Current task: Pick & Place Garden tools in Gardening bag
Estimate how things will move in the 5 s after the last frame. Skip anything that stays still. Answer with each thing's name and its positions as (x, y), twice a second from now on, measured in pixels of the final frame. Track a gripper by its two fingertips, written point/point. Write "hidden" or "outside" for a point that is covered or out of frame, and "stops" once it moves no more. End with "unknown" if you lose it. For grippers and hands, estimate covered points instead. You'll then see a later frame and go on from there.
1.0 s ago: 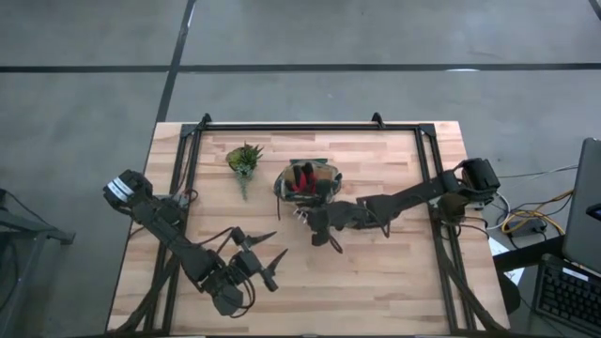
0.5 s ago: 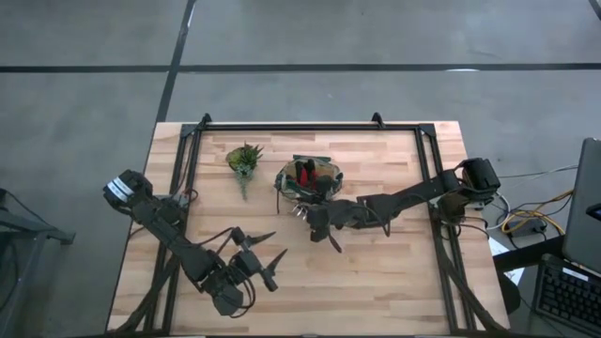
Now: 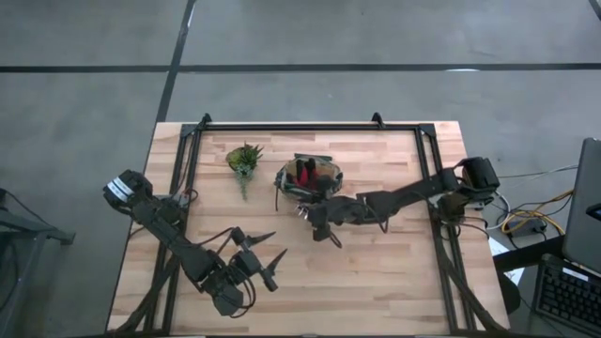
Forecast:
metal hand rake: (304, 209) (304, 200) (305, 199) (304, 197) (303, 195) (301, 193) stops
robot's right gripper: (298, 204)/(298, 200) (298, 196)/(298, 193) (297, 199)/(299, 188) (298, 196)/(300, 185) (299, 201)/(300, 189) (297, 199)/(299, 188) (297, 200)/(298, 189) (299, 201)/(301, 190) (298, 201)/(300, 187) (300, 203)/(302, 185) (306, 211)/(306, 210)

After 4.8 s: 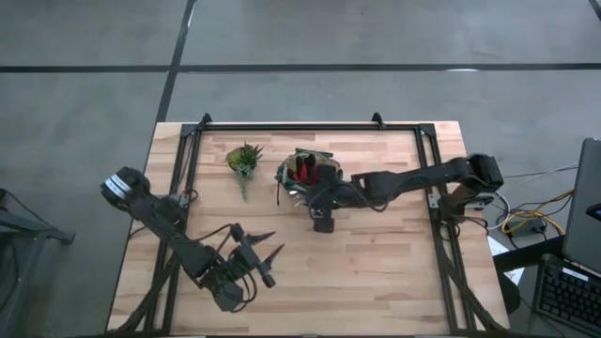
robot's left gripper: (275, 230)/(284, 243) (282, 231)/(282, 231) (263, 227)/(263, 227) (241, 216)/(241, 216) (235, 212)/(235, 213) stops
robot's right gripper: (304, 203)/(305, 194) (315, 230)/(315, 230) (347, 216)/(347, 216) (363, 210)/(363, 210) (375, 208)/(375, 208) (375, 214)/(375, 214) stops

